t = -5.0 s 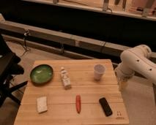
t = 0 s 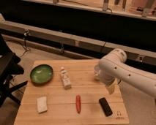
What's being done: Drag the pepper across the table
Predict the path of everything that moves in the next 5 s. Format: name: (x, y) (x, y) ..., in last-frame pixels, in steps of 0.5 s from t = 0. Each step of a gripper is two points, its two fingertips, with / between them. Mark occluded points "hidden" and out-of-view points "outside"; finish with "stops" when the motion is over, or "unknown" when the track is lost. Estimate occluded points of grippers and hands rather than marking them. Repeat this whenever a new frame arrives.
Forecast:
robot's right gripper: (109, 94)/(94, 80) (107, 94)/(91, 83) (105, 95)/(87, 86) (103, 95)/(85, 89) (101, 95)/(83, 93) (100, 96)/(81, 95) (98, 98)/(79, 98) (96, 99)/(78, 100) (94, 100)/(76, 101) (93, 101)/(75, 102) (92, 102)/(74, 102)

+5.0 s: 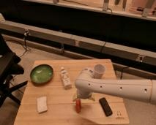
robot's right gripper: (92, 102)/(74, 102) (92, 102)/(74, 103) (91, 103)/(74, 103) (91, 103)/(74, 104) (91, 104)/(74, 104) (91, 104)/(74, 104) (91, 105)/(74, 105) stops

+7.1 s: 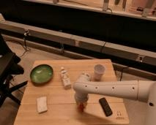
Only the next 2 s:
red pepper: (81, 104) (84, 103) (86, 103) (88, 102) (92, 101)
robot's right gripper: (81, 107)/(80, 107) (85, 106)/(84, 106) (86, 105)/(85, 105) (88, 105)/(87, 105) (91, 104)/(90, 104)

